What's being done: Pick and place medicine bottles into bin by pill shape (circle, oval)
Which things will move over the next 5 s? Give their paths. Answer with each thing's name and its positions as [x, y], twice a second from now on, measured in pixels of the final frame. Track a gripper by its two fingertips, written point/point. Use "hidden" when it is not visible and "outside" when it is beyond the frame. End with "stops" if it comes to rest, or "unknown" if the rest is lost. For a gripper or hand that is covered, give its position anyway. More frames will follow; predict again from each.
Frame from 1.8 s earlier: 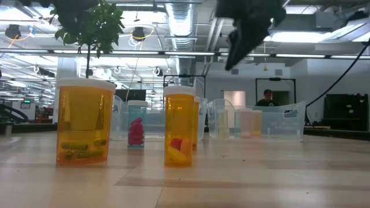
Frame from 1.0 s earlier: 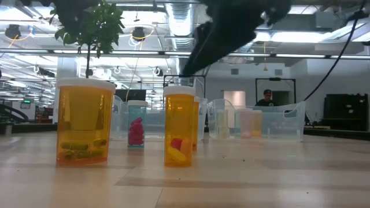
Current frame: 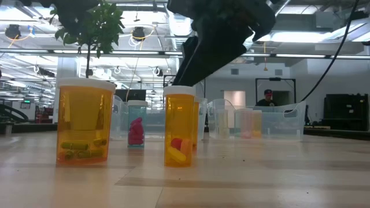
wide amber pill bottle: [186, 124] [187, 123] [188, 122] [190, 119] [183, 53] hidden hidden hidden hidden hidden hidden
robot's right gripper: [180, 90]/[173, 92] [182, 109]/[174, 108] [182, 106]/[176, 106] [188, 107]/[182, 107] [183, 39]/[180, 46] [175, 86]/[177, 87] [174, 105]/[176, 105] [172, 114]/[174, 113] [174, 114]/[176, 113] [175, 115]/[177, 114] [192, 56]/[190, 66]

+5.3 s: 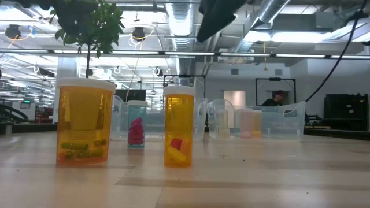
slim amber bottle with colorful pills: [179, 127] [179, 127] [179, 127] [179, 127] [178, 125] [176, 99] [172, 68] [170, 88] [170, 106] [170, 109] [169, 112]
robot's right gripper: [212, 23]/[199, 40] [172, 68]/[164, 77] [171, 62]/[161, 75] [175, 103]/[167, 107] [174, 104]/[168, 106] [173, 91]/[168, 92] [174, 38]/[173, 42] [167, 83]/[168, 84] [166, 102]/[168, 101] stops

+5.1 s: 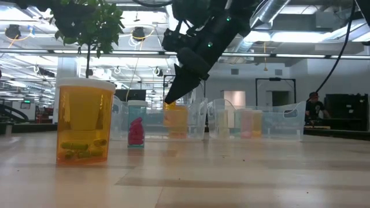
slim amber bottle with colorful pills: [169, 113] [177, 122] stops
robot's right gripper: [166, 102]/[168, 102] [174, 114]/[176, 112] [172, 113]/[174, 111] [172, 113]/[175, 111] [170, 105]/[172, 104] [149, 64]/[151, 69] [134, 49]/[135, 56] [131, 56]/[133, 64] [132, 64]/[135, 72] [124, 82]/[129, 86] [128, 86]/[132, 89]

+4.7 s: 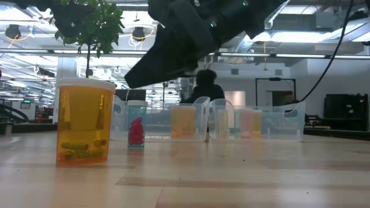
blue bottle with pink pills: [136, 124] [136, 124] [136, 124] [133, 116] [125, 98] [139, 55] [138, 84] [139, 116] [140, 122] stops
robot's right gripper: [126, 82]/[130, 86] [126, 92]/[130, 94] [126, 108]/[131, 109] [127, 109]/[130, 109] [118, 93]/[121, 95] [134, 25]/[135, 30] [138, 85]/[141, 86] [134, 111]/[138, 111] [135, 115]/[140, 115] [134, 115]/[140, 114] [141, 85]/[146, 87]

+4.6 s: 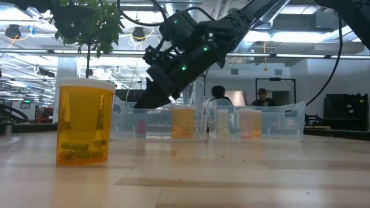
large amber bottle with green capsules: [84, 121] [84, 121] [84, 121] [84, 121] [84, 121] [84, 121] [84, 121] [92, 98] [123, 50] [152, 45] [149, 76]
robot's right gripper: [135, 112]/[141, 111] [144, 72]/[148, 75] outside/[138, 8] [99, 31]/[103, 52] [67, 76]/[80, 86] [73, 84]/[84, 92] [81, 97]/[90, 100] [82, 97]/[89, 99] [130, 14]/[130, 25] [153, 35]/[152, 42] [152, 62]/[154, 66]

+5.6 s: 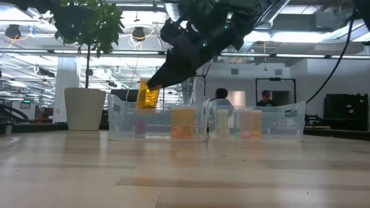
large amber bottle with green capsules: [148, 95] [151, 105] [154, 117] [156, 120] stops
robot's left gripper: [94, 17]/outside [94, 17]/outside [94, 17]/outside [95, 18]/outside [96, 17]/outside [96, 18]/outside outside [87, 31]/[74, 15] [91, 56]/[80, 43] stops
robot's right gripper: [148, 86]/[151, 88] [150, 98]/[152, 100] [152, 106]/[154, 107] [155, 109]/[157, 110] [158, 81]/[159, 86] [227, 2]/[222, 14] [268, 31]/[263, 45] [273, 57]/[267, 68] [274, 69]/[270, 78] [278, 84]/[274, 92] [280, 89]/[275, 96]

